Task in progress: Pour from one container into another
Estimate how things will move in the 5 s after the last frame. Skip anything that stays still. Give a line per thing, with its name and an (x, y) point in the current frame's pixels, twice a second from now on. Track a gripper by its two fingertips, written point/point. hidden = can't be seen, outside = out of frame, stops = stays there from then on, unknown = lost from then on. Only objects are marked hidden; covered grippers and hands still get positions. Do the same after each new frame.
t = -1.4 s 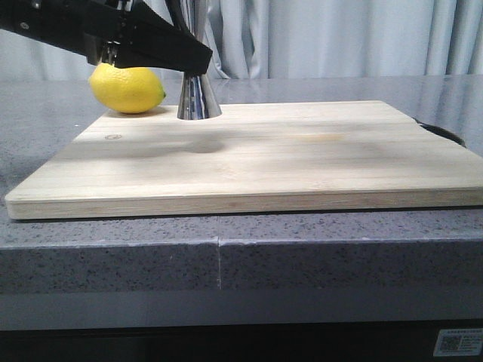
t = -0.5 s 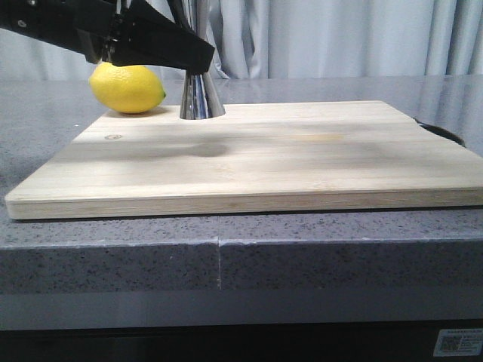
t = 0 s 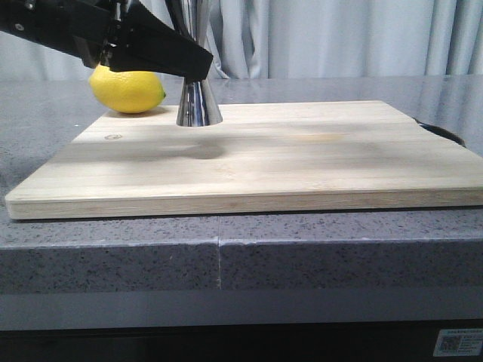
small clear glass beaker: hidden hidden hidden (240, 0) (236, 0) (232, 0) (229, 0) (225, 0) hidden hidden hidden

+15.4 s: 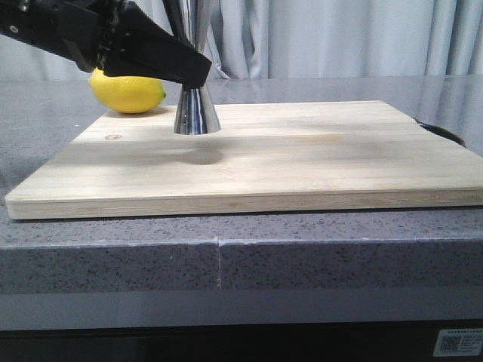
steel double-cone jigger: (193, 64) (193, 65) (192, 68) (192, 69) (189, 71) (188, 73) (187, 75) (187, 74) (187, 72) stops
small clear glass beaker: hidden hidden (363, 9) (375, 35) (351, 83) (349, 96) stops
robot's left gripper: (202, 72)/(203, 72) (202, 73)/(203, 73) (201, 75)/(202, 75) (201, 75)/(202, 76) (200, 78)/(200, 79) (198, 82)/(199, 84) (198, 83)/(198, 84) (198, 83)/(198, 84) (198, 81)/(198, 82) stops
robot's right gripper: outside outside (338, 21)/(365, 14) (354, 43)/(377, 37) (332, 91)/(353, 83) (332, 103)/(352, 94) (329, 105)/(349, 97) (329, 105)/(350, 97) (329, 105)/(350, 97) (328, 105)/(352, 96) (327, 103)/(359, 93)

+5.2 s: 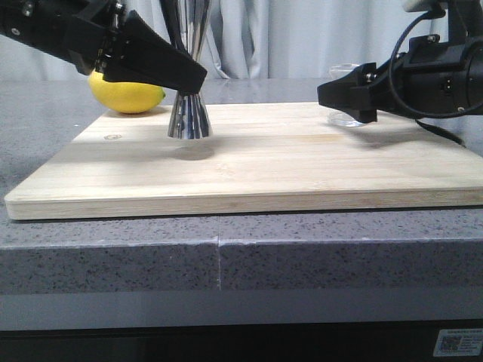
robot's left gripper: (198, 78)/(199, 79) (198, 78)/(199, 80) (197, 78)/(198, 80) (197, 78)/(198, 80) (196, 79)/(198, 80) (199, 69)/(201, 70) (202, 74)/(204, 75) (201, 73)/(203, 75) (203, 79)/(206, 81) (205, 82)/(208, 85) (206, 86)/(208, 88)
robot's right gripper: (325, 95)/(358, 85) (324, 92)/(357, 82) (327, 104)/(360, 94) (342, 86)/(378, 75) (376, 64)/(418, 51) outside outside stops

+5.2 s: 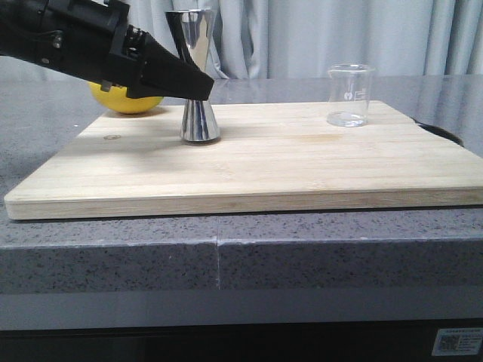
robot's left gripper: (206, 86)/(209, 88) (207, 92)/(210, 95) (207, 93)/(210, 95) (207, 93)/(210, 95) (207, 93)/(210, 95) (207, 93)/(210, 95) (206, 93)/(210, 95) (205, 92)/(211, 97) (203, 92)/(212, 98) (197, 96)/(206, 102) (172, 94)/(177, 94)

